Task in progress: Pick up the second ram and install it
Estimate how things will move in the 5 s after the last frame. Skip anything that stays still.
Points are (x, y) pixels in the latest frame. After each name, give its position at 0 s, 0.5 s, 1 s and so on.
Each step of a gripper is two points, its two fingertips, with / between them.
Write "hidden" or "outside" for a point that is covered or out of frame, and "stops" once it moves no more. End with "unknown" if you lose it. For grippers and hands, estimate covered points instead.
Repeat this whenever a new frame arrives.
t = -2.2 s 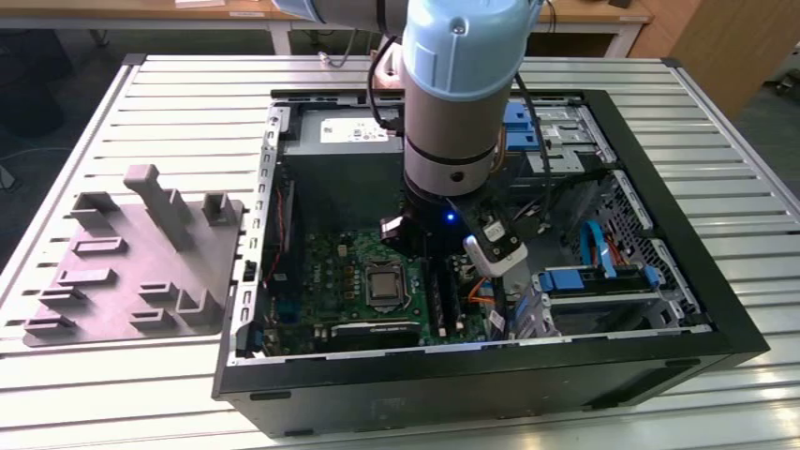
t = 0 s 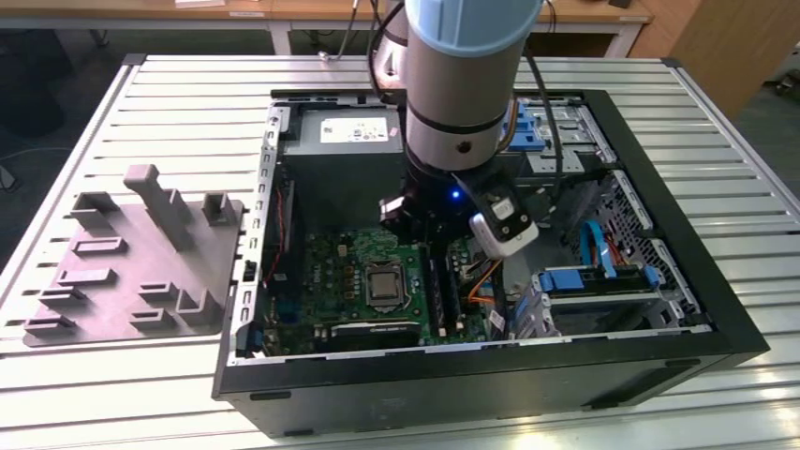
gripper: (442, 257)/(434, 258) (443, 256)/(434, 257) (443, 256)/(434, 257) (438, 256)/(438, 256) (438, 256)/(438, 256) (438, 256)/(438, 256) (438, 252)/(438, 252) (436, 245)/(436, 245) (435, 237)/(435, 237) stops

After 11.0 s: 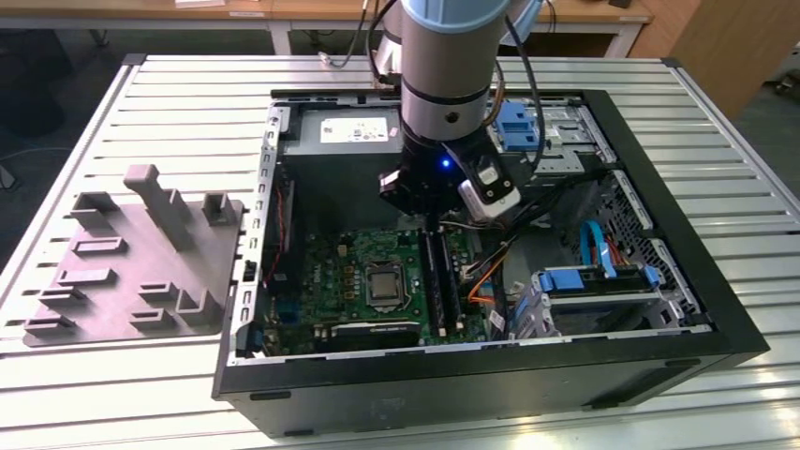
gripper: (433, 230)/(432, 230) (433, 231)/(433, 231) (434, 238)/(434, 238) (436, 248)/(436, 248) (437, 258)/(437, 258) (438, 267)/(438, 267) (439, 274)/(439, 274) (440, 281)/(440, 281) (440, 289)/(440, 289) (441, 295)/(441, 296) (443, 300)/(443, 300)

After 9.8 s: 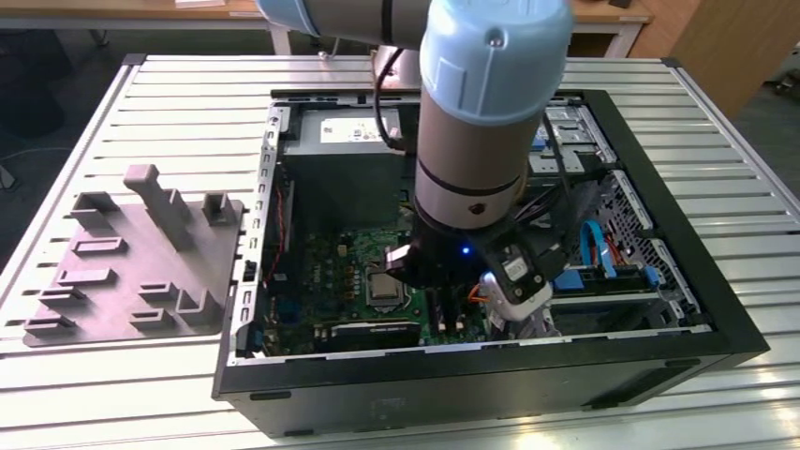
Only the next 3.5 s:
gripper: (443, 300)/(443, 300) (445, 294)/(445, 294) (446, 292)/(445, 292) (445, 288)/(445, 288) (443, 278)/(443, 278) (442, 268)/(441, 268) stops

